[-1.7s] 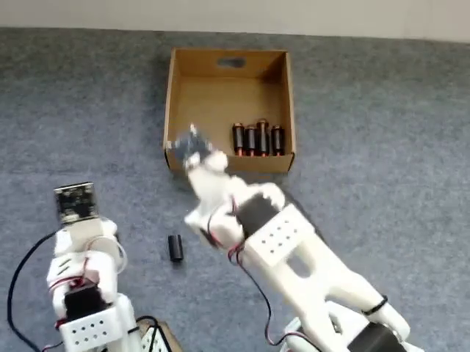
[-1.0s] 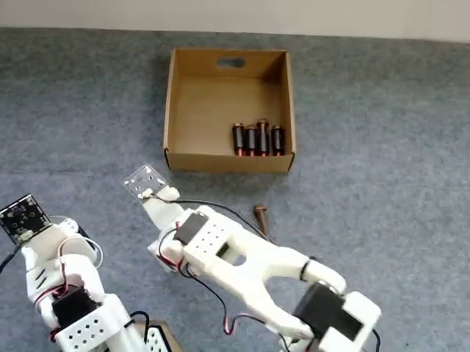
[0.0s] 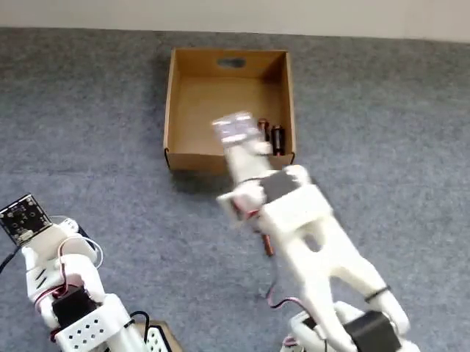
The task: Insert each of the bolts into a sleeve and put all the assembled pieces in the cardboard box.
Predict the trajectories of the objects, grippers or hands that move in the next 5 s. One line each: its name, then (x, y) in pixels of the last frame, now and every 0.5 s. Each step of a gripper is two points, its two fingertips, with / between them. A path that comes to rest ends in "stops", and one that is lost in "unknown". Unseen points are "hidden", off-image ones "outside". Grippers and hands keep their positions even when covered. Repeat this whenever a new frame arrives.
black cylindrical sleeve: hidden hidden hidden hidden (301, 216) (303, 216) (318, 214) (334, 212) stops
copper-coloured hex bolt: (264, 230) (264, 230) (264, 230) (264, 230) (264, 230) (264, 230) (264, 230) (264, 230) (264, 230) (264, 230) (232, 240)
left gripper: (59, 240)/(66, 235) (59, 240)/(66, 235) (59, 240)/(66, 235) (58, 238)/(66, 233) (56, 227)/(66, 223) (65, 184)/(89, 177) (135, 201)/(162, 196) (206, 219)/(235, 216) (245, 222)/(270, 221) (255, 222)/(270, 221) (228, 231)/(240, 232)
right gripper: (238, 213)/(255, 208) (257, 223)/(273, 218) (276, 233)/(291, 229) (291, 238)/(306, 234) (293, 219)/(310, 217) (293, 215)/(312, 216) (309, 212)/(328, 215) (325, 209)/(344, 215) stops

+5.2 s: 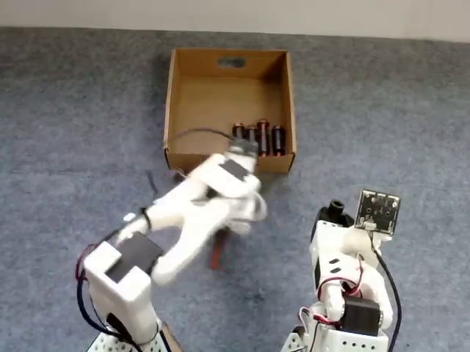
black cylindrical sleeve: (334, 212) (334, 212) (334, 212) (317, 202) (281, 188) (245, 177) hidden hidden hidden hidden hidden
copper-coloured hex bolt: (220, 243) (176, 227) (177, 227) (171, 217) (170, 176) (206, 127) (249, 132) (244, 139) (243, 148) (242, 159) (241, 170)
left gripper: (217, 234)/(228, 236) (172, 213)/(183, 216) (173, 212)/(184, 214) (167, 202)/(178, 204) (164, 164)/(179, 165) (198, 118)/(217, 121) (241, 122)/(260, 128) (235, 128)/(255, 136) (235, 137)/(254, 144) (234, 148)/(252, 155) (232, 162)/(257, 174)
right gripper: (325, 209)/(344, 215) (325, 209)/(344, 215) (325, 209)/(344, 215) (308, 201)/(327, 204) (271, 187)/(291, 186) (235, 177)/(256, 171) (235, 177)/(256, 171) (235, 177)/(256, 171) (234, 177)/(256, 171) stops

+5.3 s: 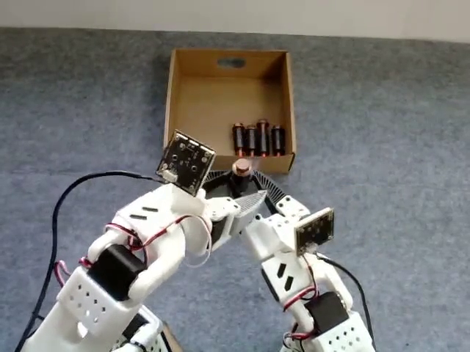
black cylindrical sleeve: (240, 182) (241, 183) (235, 140) (228, 97) (216, 103) hidden hidden hidden hidden (229, 132) (229, 132)
copper-coloured hex bolt: (241, 175) (241, 178) (235, 137) (228, 96) (216, 106) hidden hidden hidden hidden (229, 136) (229, 136)
left gripper: (231, 172)/(267, 192) (144, 183)/(178, 194) (126, 222)/(148, 227) (107, 260)/(118, 260) (104, 268)/(112, 266) stops
right gripper: (231, 180)/(253, 173) (231, 181)/(252, 175) (225, 141)/(245, 137) (219, 100)/(239, 98) (210, 112)/(226, 111) (219, 136)/(234, 137) (221, 132)/(238, 132) (219, 123)/(239, 124) (232, 103)/(255, 103) (259, 94)/(283, 92) (288, 158)/(312, 155)

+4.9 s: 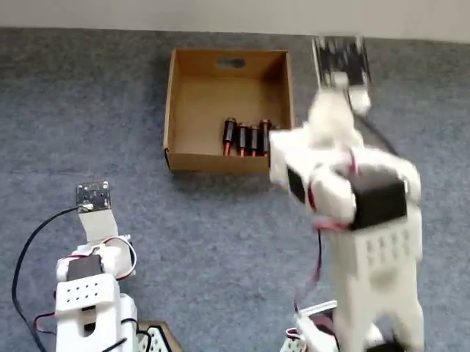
right gripper: (289, 144)/(316, 141) (283, 213)/(297, 210) (290, 227)/(302, 225) (297, 240)/(306, 240) (301, 249)/(309, 249) stops

